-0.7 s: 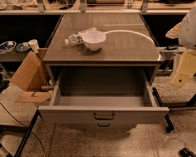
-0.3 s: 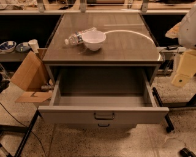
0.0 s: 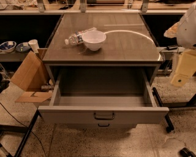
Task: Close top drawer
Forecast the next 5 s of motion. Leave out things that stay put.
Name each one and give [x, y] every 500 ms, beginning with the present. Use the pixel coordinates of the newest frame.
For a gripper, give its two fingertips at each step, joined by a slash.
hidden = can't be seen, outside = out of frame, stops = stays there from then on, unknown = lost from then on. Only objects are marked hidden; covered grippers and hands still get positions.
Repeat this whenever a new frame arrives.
grey top drawer: [103, 97] [103, 97] [103, 97] [103, 97] [103, 97] [103, 97] [103, 97] [103, 97] [103, 95] [103, 93] [103, 90]
robot gripper: [164, 35]/[171, 87] [159, 43]/[167, 95] [154, 57]/[162, 110] [149, 77]/[155, 126] [142, 97]/[145, 130] [137, 114]/[137, 128] [136, 121]/[135, 126] [132, 119]/[132, 124] [128, 114]/[128, 118] [125, 107]/[124, 111] [121, 100]/[120, 104]

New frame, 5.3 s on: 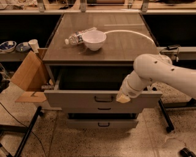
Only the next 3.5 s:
grey top drawer: [103, 88] [103, 86] [103, 84] [103, 83] [103, 82] [103, 81] stops
robot gripper: [118, 96]/[117, 100] [115, 94]/[115, 97] [113, 90]/[113, 93] [117, 88]/[116, 91] [121, 87]/[120, 90] [124, 86]/[123, 89] [124, 84]/[123, 87] [123, 83]/[123, 86]

